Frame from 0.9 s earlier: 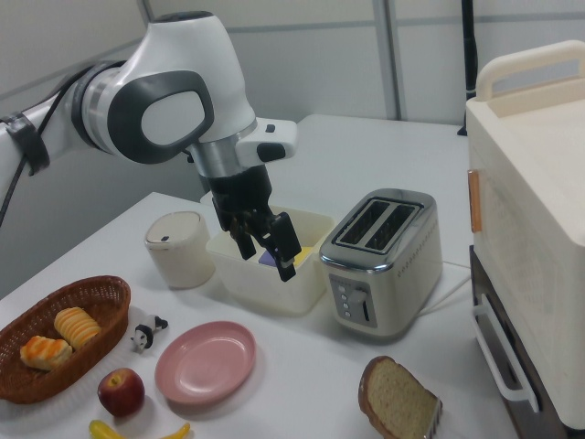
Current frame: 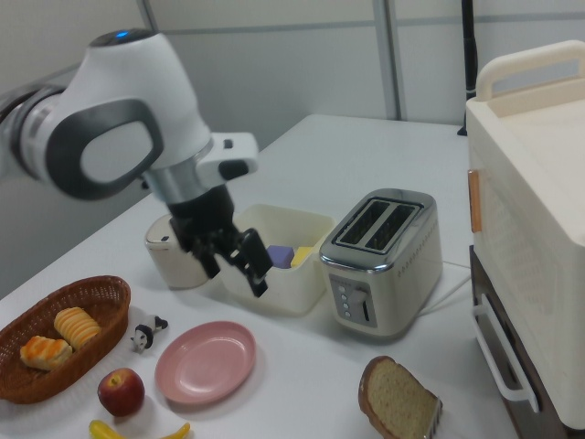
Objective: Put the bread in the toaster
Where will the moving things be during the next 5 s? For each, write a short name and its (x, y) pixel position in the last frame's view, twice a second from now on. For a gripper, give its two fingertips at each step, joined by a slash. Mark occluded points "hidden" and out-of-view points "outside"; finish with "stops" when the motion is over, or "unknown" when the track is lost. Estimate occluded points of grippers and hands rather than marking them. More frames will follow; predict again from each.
slice of bread: (399, 402) (399, 402) (399, 402) (399, 402) (399, 402) (400, 401) (401, 399) (406, 400) (414, 402) (421, 405) (421, 406)
metal toast rack: (418, 425) (418, 425) (418, 425) (418, 425) (418, 425) (416, 424) (415, 423) (418, 424) (426, 427) (433, 430) (433, 430)
gripper: (262, 291)/(218, 275) (292, 339)/(236, 336) (340, 390)/(288, 393) (370, 419)/(321, 425) (388, 404)/(344, 410) (393, 414)/(363, 419) (388, 417)/(382, 418) (406, 385)/(399, 386) (405, 399)/(399, 400) (411, 425)/(401, 426) (422, 423)/(388, 425)

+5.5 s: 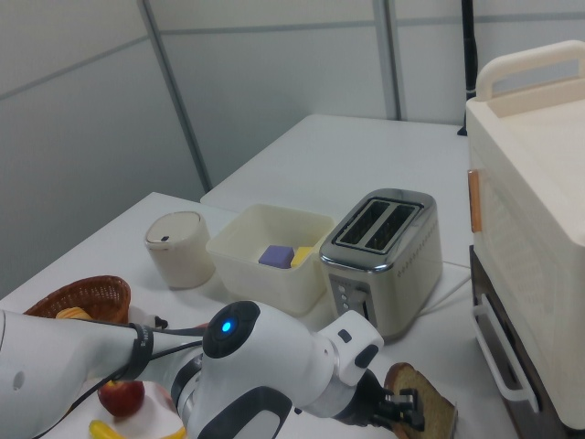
slice of bread: (420, 408) (423, 409) (428, 407) (411, 349) (387, 272) (370, 223) (362, 202) (360, 200) (359, 198) (364, 210) (370, 222)
gripper: (422, 424)/(398, 426) (428, 423)/(400, 425) (421, 429)/(414, 429) (409, 370)/(403, 370) (374, 285)/(368, 284) (347, 202)/(343, 200) (345, 203)/(341, 202) (339, 190)/(336, 189) (343, 202)/(339, 201) (353, 206)/(328, 198) (336, 234)/(304, 221)

